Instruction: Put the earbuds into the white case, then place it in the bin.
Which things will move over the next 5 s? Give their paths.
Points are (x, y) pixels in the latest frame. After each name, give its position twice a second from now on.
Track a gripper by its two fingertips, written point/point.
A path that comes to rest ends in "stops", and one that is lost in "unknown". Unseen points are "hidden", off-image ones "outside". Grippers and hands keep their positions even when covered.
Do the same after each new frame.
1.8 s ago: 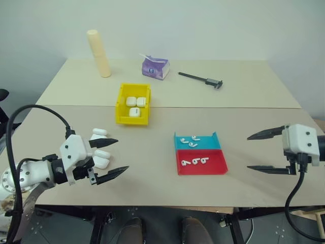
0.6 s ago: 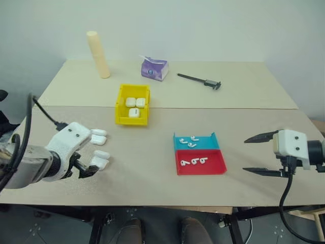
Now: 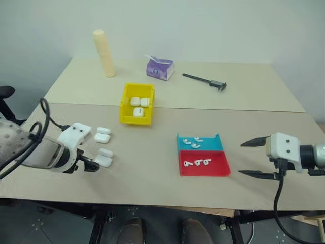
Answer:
white earbud charging case: (104, 158) (104, 158) (104, 158) (103, 157) (105, 148) (129, 131) (149, 139) (144, 156) (139, 160) stops
left gripper: (89, 146)/(99, 167) (96, 145)/(107, 166) (97, 149)/(109, 164) (98, 153)/(110, 162) (99, 148)/(111, 155) (124, 128)/(138, 140) (145, 131)/(160, 148) (142, 147)/(155, 165) (137, 151)/(150, 168) stops
right gripper: (240, 145)/(238, 171) (243, 147)/(240, 173) (244, 149)/(241, 174) (244, 150)/(241, 175) (244, 148)/(241, 173) (235, 137)/(237, 164) (210, 138)/(219, 165) (193, 148)/(202, 167) (188, 154)/(194, 167) (185, 156)/(190, 167) (185, 158)/(188, 166)

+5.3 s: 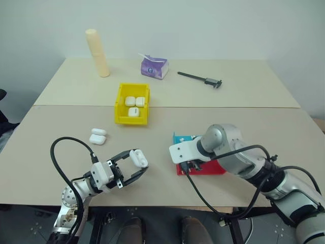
white earbud charging case: (139, 159) (139, 159) (139, 154) (143, 136) (160, 137) (163, 138) (164, 138) (165, 140) (158, 148) (151, 156) (146, 163)
white earbud: hidden hidden hidden (190, 127) (192, 98) (173, 121) (168, 126) (167, 128) (160, 139) (153, 149) (147, 158)
left gripper: (136, 149)/(148, 167) (136, 149)/(148, 167) (136, 145)/(149, 162) (140, 128)/(156, 147) (159, 125)/(172, 153) (162, 126)/(175, 155) (162, 126)/(175, 155) (162, 128)/(176, 157) (156, 137)/(168, 163) (150, 146)/(160, 169) (145, 154)/(153, 174)
right gripper: (185, 159)/(187, 166) (185, 160)/(187, 165) (185, 155)/(186, 160) (188, 124)/(187, 131) (187, 94)/(186, 105) (169, 116)/(169, 128) (164, 121)/(164, 132) (164, 121)/(164, 135) (173, 124)/(175, 137) (183, 128)/(186, 139) (191, 131)/(194, 140)

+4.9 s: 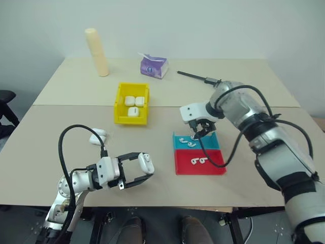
white earbud charging case: (146, 163) (146, 163) (146, 163) (146, 163) (146, 164) (146, 162) (152, 146) (167, 131) (169, 132) (171, 134) (173, 135)
white earbud: (147, 158) (147, 158) (147, 158) (146, 158) (146, 158) (146, 156) (152, 140) (169, 125) (171, 126) (173, 127) (175, 128)
white earbud: (195, 138) hidden hidden hidden hidden hidden (197, 108) (212, 112) (200, 122) (187, 131) (178, 139)
left gripper: (145, 154)/(153, 174) (145, 154)/(153, 174) (145, 154)/(153, 173) (144, 153)/(153, 173) (144, 153)/(153, 174) (145, 152)/(153, 172) (149, 136)/(159, 157) (165, 120)/(178, 145) (167, 122)/(179, 147) (169, 123)/(180, 149) (171, 125)/(181, 151)
right gripper: (190, 130)/(194, 140) (191, 132)/(194, 141) (192, 134)/(194, 141) (193, 135)/(194, 140) (193, 136)/(194, 140) (193, 135)/(194, 139) (197, 105)/(196, 113) (211, 108)/(207, 119) (198, 117)/(195, 129) (185, 125)/(183, 140) (176, 132)/(174, 151)

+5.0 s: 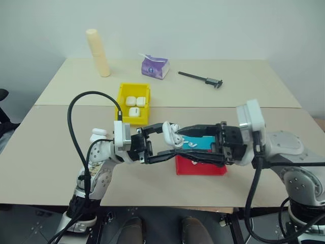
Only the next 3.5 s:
white earbud charging case: (173, 135) (185, 142) (190, 144) (183, 132) (167, 111) (142, 102) (140, 111) (139, 111)
white earbud: (175, 128) (187, 136) hidden hidden hidden hidden hidden hidden
white earbud: (178, 139) (189, 146) (194, 148) hidden hidden hidden hidden hidden
left gripper: (171, 125)/(181, 151) (184, 131)/(192, 156) (188, 132)/(197, 157) (181, 121)/(190, 143) (162, 103)/(173, 118) (135, 98)/(147, 99) (129, 108)/(145, 117) (128, 132)/(137, 155)
right gripper: (176, 132)/(174, 151) (183, 119)/(183, 124) (176, 130)/(176, 132) (187, 124)/(187, 127) (194, 115)/(194, 117) (196, 129)/(196, 131) (211, 136)/(211, 138) (232, 144)/(232, 146)

